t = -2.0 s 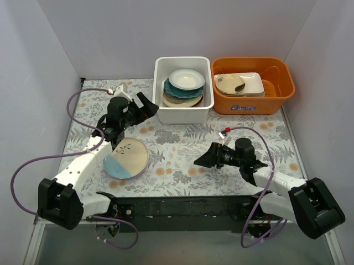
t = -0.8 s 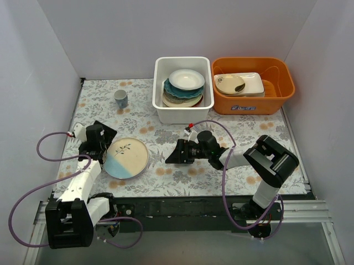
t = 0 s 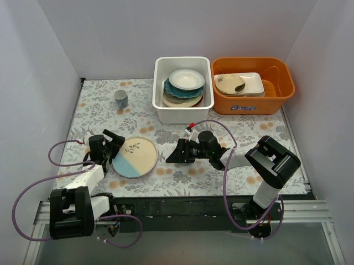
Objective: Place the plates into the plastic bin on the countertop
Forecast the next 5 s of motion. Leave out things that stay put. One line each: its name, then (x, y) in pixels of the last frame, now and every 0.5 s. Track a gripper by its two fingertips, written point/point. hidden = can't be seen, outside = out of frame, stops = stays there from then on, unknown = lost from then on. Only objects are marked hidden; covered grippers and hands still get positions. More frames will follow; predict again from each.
cream and light blue plate with sprig: (135, 157) (146, 156) (149, 156) (149, 156) (150, 156) (152, 155) (159, 155) (165, 155) stops
blue plate: hidden hidden (152, 157) (152, 157) (153, 157) (155, 157) (161, 156) (167, 156) (170, 157) stops
robot's left gripper: (115, 153)/(124, 138) (129, 152)/(138, 139) (134, 153)/(143, 140) (131, 156)/(141, 143) (129, 156)/(139, 143) (131, 153)/(141, 142) (140, 153)/(147, 147) (147, 154)/(151, 151) stops
robot's right gripper: (166, 160)/(174, 161) (167, 161)/(174, 161) (173, 160)/(173, 160) (177, 159)/(177, 159) (179, 160)/(179, 160) (177, 159)/(178, 159) (176, 160)/(177, 160) (175, 160)/(176, 160) (175, 160)/(176, 160) (174, 159)/(176, 160) (179, 156)/(186, 155)

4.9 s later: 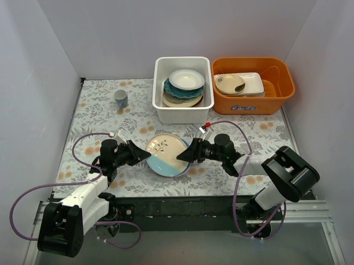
cream and light blue plate with sprig: (168, 155) (168, 155) (167, 154) (166, 145) (165, 135) (167, 126) (171, 112) (176, 93) (176, 83) (181, 76) (185, 76)
robot's left gripper: (149, 154)/(150, 154) (149, 154)/(150, 154) (148, 153)/(150, 152) (147, 145)/(148, 144) (146, 136)/(147, 135) (147, 126)/(149, 125) (151, 112)/(153, 111) (155, 93)/(156, 92) (158, 83)/(159, 81) (162, 76)/(163, 74) (168, 77)/(169, 76)
robot's right gripper: (177, 157)/(183, 156) (187, 150)/(198, 149) (189, 152)/(200, 151) (191, 153)/(202, 153) (192, 152)/(204, 152) (193, 155)/(205, 155) stops

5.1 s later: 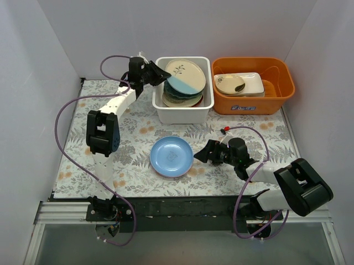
blue plate: (171, 157) (171, 157) (171, 157) (171, 157) (171, 157) (171, 157) (171, 157) (175, 162) stops
pink plate: (171, 158) (171, 158) (171, 158) (171, 158) (171, 158) (171, 158) (171, 158) (173, 164) stops
robot's left gripper: (169, 76)/(170, 75) (170, 80)/(173, 77) (166, 78)/(177, 68) (156, 79)/(168, 69) (156, 84)/(169, 75) (153, 101)/(167, 93) (150, 132)/(163, 124) (145, 145)/(159, 138) (146, 145)/(159, 139) (149, 149)/(161, 144) (153, 153)/(164, 148)
robot's right gripper: (194, 155)/(205, 156) (195, 155)/(205, 155) (195, 155)/(205, 155) (195, 155)/(205, 156) (195, 156)/(205, 156) (194, 159)/(201, 159) (191, 160)/(195, 161) (192, 161)/(192, 161) stops

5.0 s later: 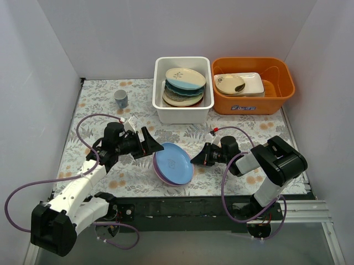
blue plate: (174, 163) (174, 164) (174, 165) (174, 165) (175, 163) (174, 161) (173, 157) (172, 151) (173, 144) (173, 138) (170, 127)
robot's left gripper: (152, 152)/(163, 148) (158, 161)/(169, 156) (160, 166)/(163, 165) (161, 166)/(163, 165) (162, 164)/(164, 163) (161, 161)/(163, 160) (160, 158)/(162, 158) (159, 150)/(162, 150) (162, 141)/(165, 141) (161, 135)/(164, 135) (153, 123)/(156, 123)
robot's right gripper: (191, 161)/(191, 161) (191, 160)/(191, 160) (191, 159)/(191, 159) (191, 159)/(191, 159) (188, 159)/(194, 159) (190, 159)/(199, 159) (190, 159)/(199, 158) (190, 158)/(200, 158) (190, 155)/(199, 155) (189, 151)/(198, 150) (197, 157)/(207, 157)

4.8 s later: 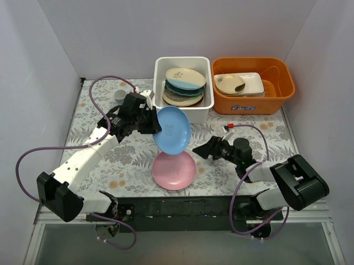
blue plate: (171, 130) (168, 119) (180, 99) (190, 81) (186, 69) (187, 69) (188, 71) (188, 75) stops
robot's left gripper: (157, 128)/(160, 128) (153, 119)/(157, 119) (165, 99)/(168, 99) (176, 82)/(179, 82) (173, 72)/(176, 71) (175, 69)/(178, 67) (176, 76)/(178, 74) (171, 81)/(182, 74) (166, 81)/(180, 72) (162, 89)/(177, 80) (152, 101)/(167, 93)
robot's right gripper: (193, 149)/(202, 149) (198, 157)/(207, 157) stops

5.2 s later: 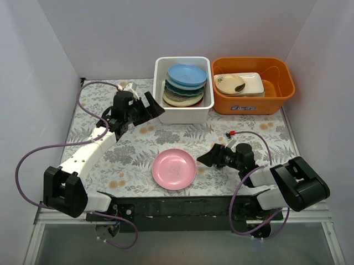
pink plate: (174, 169) (174, 169) (174, 169) (175, 168) (176, 167) (175, 166) (173, 159) (172, 148) (175, 134) (180, 119) (187, 103)
robot's left gripper: (148, 117)/(164, 110) (143, 143)/(159, 136) (145, 162)/(158, 155) (153, 173)/(160, 169) (157, 173)/(158, 172) (157, 173)/(158, 172) (154, 165)/(155, 164) (153, 156)/(154, 155) (156, 141)/(157, 140) (160, 127)/(162, 126) (167, 108)/(168, 108)

